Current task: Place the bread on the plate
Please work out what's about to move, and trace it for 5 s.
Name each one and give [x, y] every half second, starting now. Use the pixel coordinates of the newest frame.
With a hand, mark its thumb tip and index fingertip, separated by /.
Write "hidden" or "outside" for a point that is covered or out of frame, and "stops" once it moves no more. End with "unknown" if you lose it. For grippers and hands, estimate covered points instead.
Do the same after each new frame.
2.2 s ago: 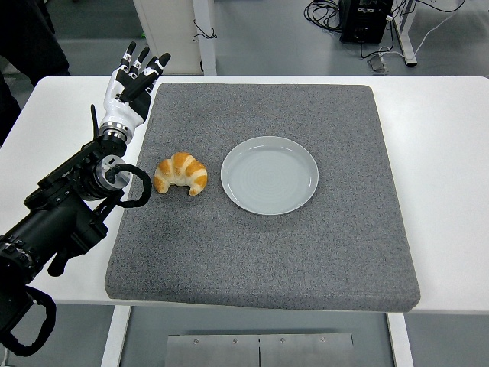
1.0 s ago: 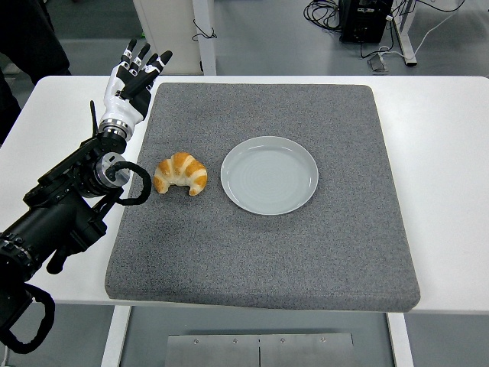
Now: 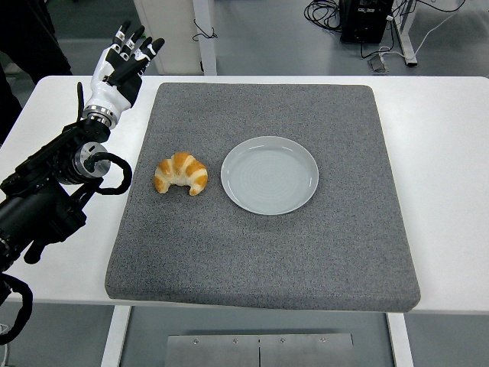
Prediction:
black and white robot hand: [163, 40]/[128, 21] [170, 50]/[133, 17] [155, 55]/[123, 7] [162, 76]/[144, 10] [186, 121]/[188, 48] [177, 162]/[194, 89] [169, 185]/[192, 117] [172, 191]/[194, 125] [180, 191]/[200, 127] [183, 194]/[203, 132] [186, 185]/[203, 147]

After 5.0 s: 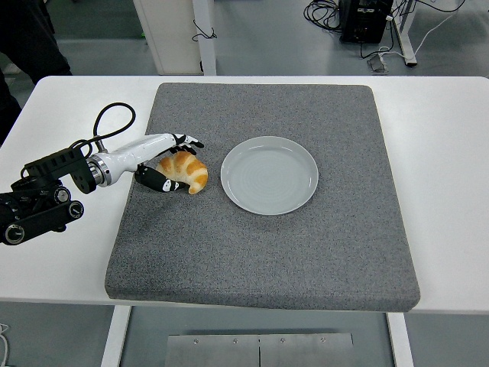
croissant: [183, 171] [183, 163] [173, 120] [173, 75] [179, 51] [220, 64] [268, 85] [273, 105] [270, 130] [264, 149] [261, 159]
black and white robot hand: [186, 186]/[203, 147] [186, 176]/[201, 149] [177, 133]/[192, 105] [177, 90]/[193, 59] [184, 68]/[201, 35] [224, 80]/[245, 48] [270, 100]/[295, 68] [274, 119]/[299, 88] [271, 145]/[296, 114] [264, 162]/[289, 133] [263, 171]/[285, 144]

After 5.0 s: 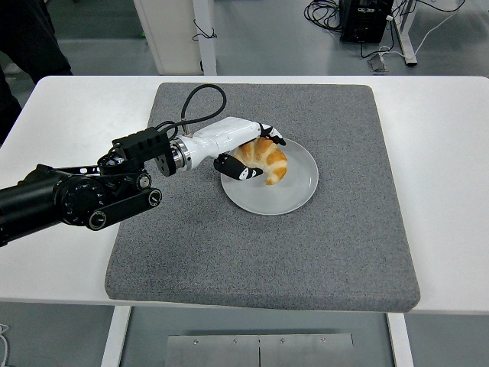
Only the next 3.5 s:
croissant: [261, 159] [261, 167] [262, 175] stops
black and white robot hand: [263, 171]/[285, 144] [262, 180]/[285, 152] [262, 188]/[288, 154] [262, 190]/[293, 134] [267, 165]/[288, 98] [262, 85]/[251, 15] [220, 52]/[189, 3] [195, 48]/[157, 16]

